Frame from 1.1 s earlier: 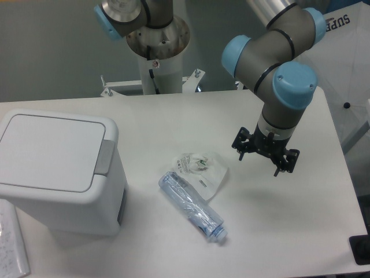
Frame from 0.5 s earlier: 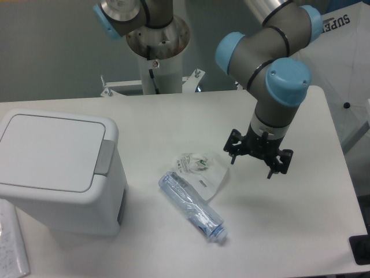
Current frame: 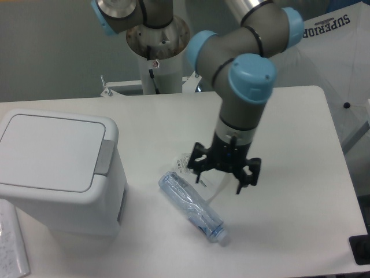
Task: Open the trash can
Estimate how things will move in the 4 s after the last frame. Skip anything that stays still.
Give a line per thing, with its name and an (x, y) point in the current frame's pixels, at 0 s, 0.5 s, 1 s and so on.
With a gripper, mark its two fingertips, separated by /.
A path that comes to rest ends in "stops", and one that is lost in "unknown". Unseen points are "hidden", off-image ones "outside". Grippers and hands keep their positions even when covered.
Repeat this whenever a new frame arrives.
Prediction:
white trash can lid: (51, 152) (51, 152) (51, 152) (51, 152) (51, 152) (49, 151) (32, 144) (15, 136) (6, 132)
gripper: (236, 191)/(199, 181) (199, 200)/(157, 192) (165, 191)/(122, 176) (154, 177)/(112, 161) (147, 173)/(106, 157) (148, 177)/(108, 161) (146, 180)/(107, 164) (147, 179)/(106, 163) (188, 184)/(145, 171)

